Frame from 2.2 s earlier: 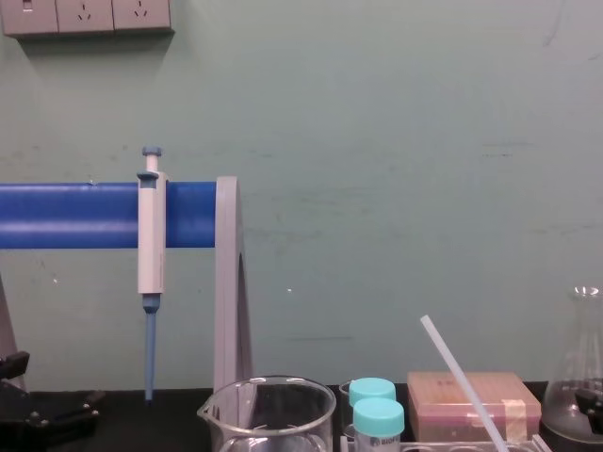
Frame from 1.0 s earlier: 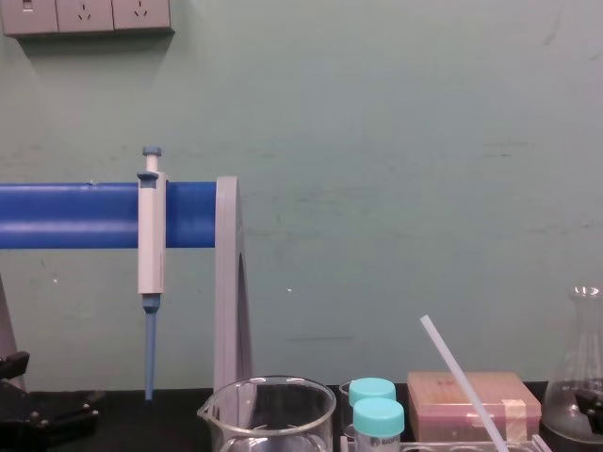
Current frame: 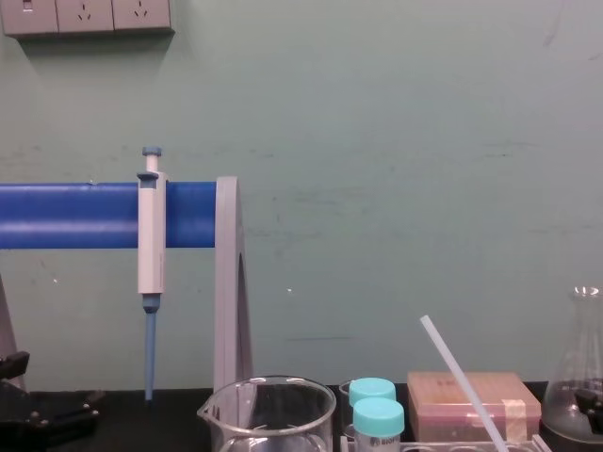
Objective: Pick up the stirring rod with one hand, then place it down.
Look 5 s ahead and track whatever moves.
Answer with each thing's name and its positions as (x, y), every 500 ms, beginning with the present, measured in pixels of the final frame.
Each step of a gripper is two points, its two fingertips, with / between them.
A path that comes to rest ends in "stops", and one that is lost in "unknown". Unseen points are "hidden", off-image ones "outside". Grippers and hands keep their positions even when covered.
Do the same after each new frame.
right black gripper: (579, 398)/(601, 354) (563, 374)/(601, 324) (519, 358)/(584, 302) (458, 357)/(514, 296) (433, 346)/(485, 303) (429, 356)/(478, 320) (424, 366)/(471, 337) (425, 370)/(464, 349) (434, 366)/(459, 352) (443, 362)/(453, 355) (446, 355)/(453, 349)

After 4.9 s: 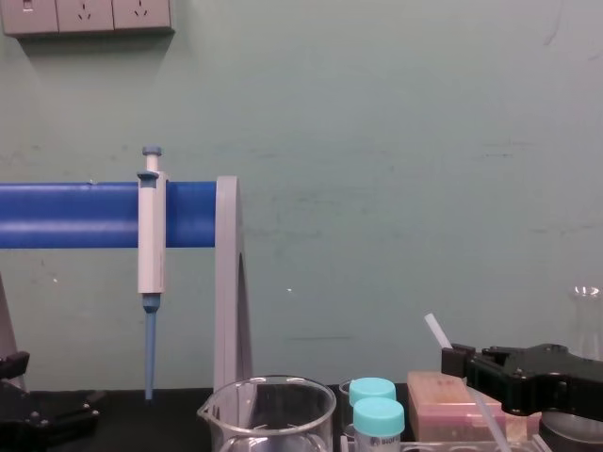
translucent white stirring rod: (494, 427) (495, 396) (503, 299) (547, 244) (569, 263) stops
right black gripper: (445, 362)/(452, 356) (449, 329)/(457, 323) (467, 218)/(477, 212) (521, 164)/(535, 156) (544, 182)/(559, 174) stops

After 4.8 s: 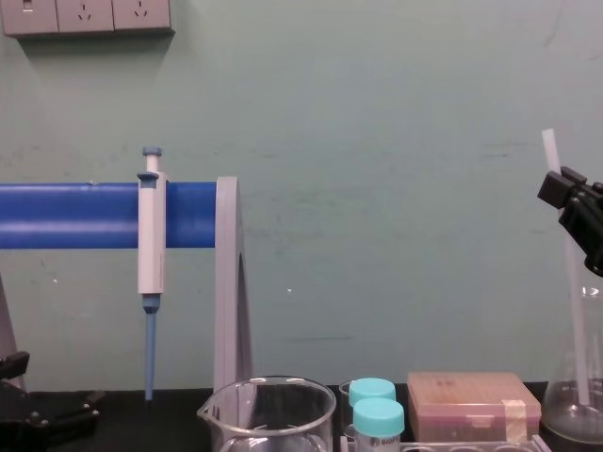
translucent white stirring rod: (570, 267) (570, 267) (570, 267) (551, 280) (524, 304) (508, 332) (506, 360) (507, 387) (508, 410) (507, 410) (495, 414)
right black gripper: (545, 186)/(560, 179) (545, 186)/(560, 179) (545, 186)/(560, 179) (524, 199)/(538, 191) (495, 224)/(509, 215) (477, 252)/(490, 244) (472, 281)/(484, 272) (470, 309)/(481, 301) (468, 332)/(479, 324) (467, 332)/(478, 324) (454, 337)/(481, 316)

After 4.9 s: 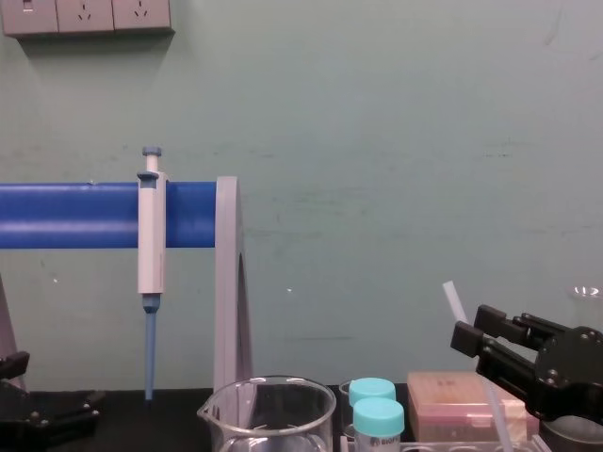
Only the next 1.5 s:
translucent white stirring rod: (497, 412) (490, 424) (488, 428) (488, 428)
right black gripper: (456, 335)/(480, 317) (447, 343)/(489, 311) (464, 324)/(519, 292) (532, 319)/(577, 286)

